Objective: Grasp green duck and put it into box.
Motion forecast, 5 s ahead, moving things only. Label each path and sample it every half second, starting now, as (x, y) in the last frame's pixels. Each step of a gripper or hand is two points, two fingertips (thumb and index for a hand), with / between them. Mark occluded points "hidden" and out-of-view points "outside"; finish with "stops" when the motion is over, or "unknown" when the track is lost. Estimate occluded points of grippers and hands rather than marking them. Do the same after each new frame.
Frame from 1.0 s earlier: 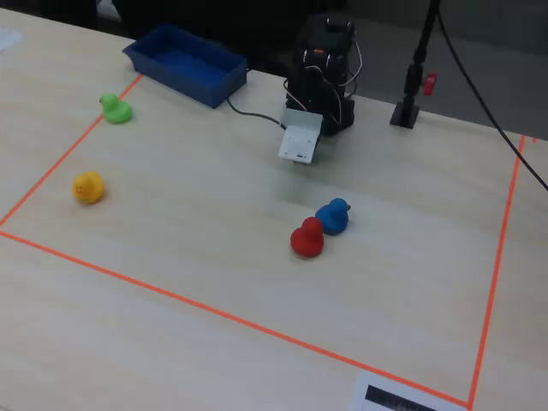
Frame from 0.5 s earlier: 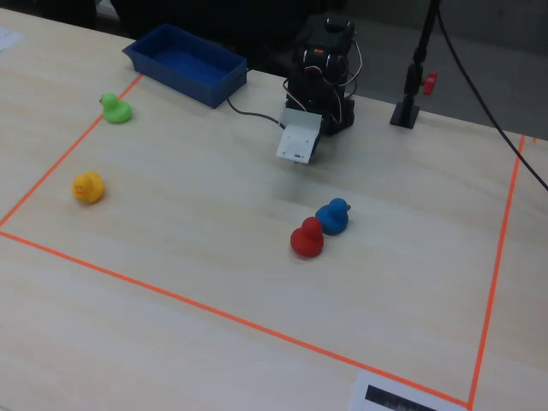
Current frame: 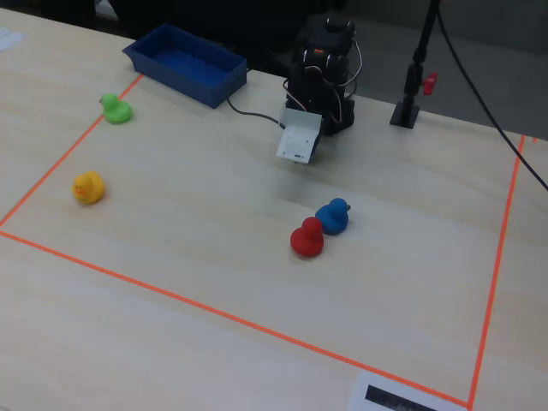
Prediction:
human hand: outside outside outside outside outside outside outside (546, 147)/(539, 157) (546, 150)/(539, 160) (546, 160)/(541, 173) (546, 154)/(534, 166)
gripper: (299, 163)/(299, 163) (299, 163)/(299, 163) (299, 163)/(299, 163) (298, 161)/(298, 162) (242, 128)/(247, 131) (98, 54)/(98, 62) (75, 66)/(70, 76) (93, 94)/(86, 110) (110, 89)/(103, 108) (116, 99)/(110, 119) (119, 108)/(115, 124)

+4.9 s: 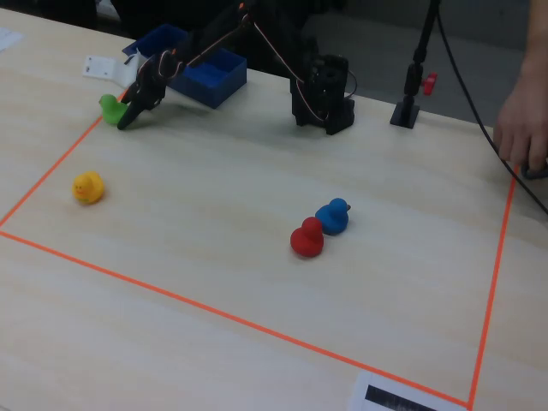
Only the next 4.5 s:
green rubber duck: (115, 110) (113, 104) (111, 32) (146, 35) (180, 37) (193, 50) (193, 62) stops
human hand: (546, 158)/(535, 170) (545, 139)/(532, 150) outside outside outside outside outside outside outside outside
gripper: (119, 107)/(114, 126) (118, 110)/(117, 114) (113, 45)/(112, 47) (173, 23)/(172, 25) (194, 45)/(193, 47) (201, 45)/(199, 48) (199, 42)/(192, 59) (184, 107)/(184, 107) (288, 163)/(288, 163) (296, 164)/(296, 164)

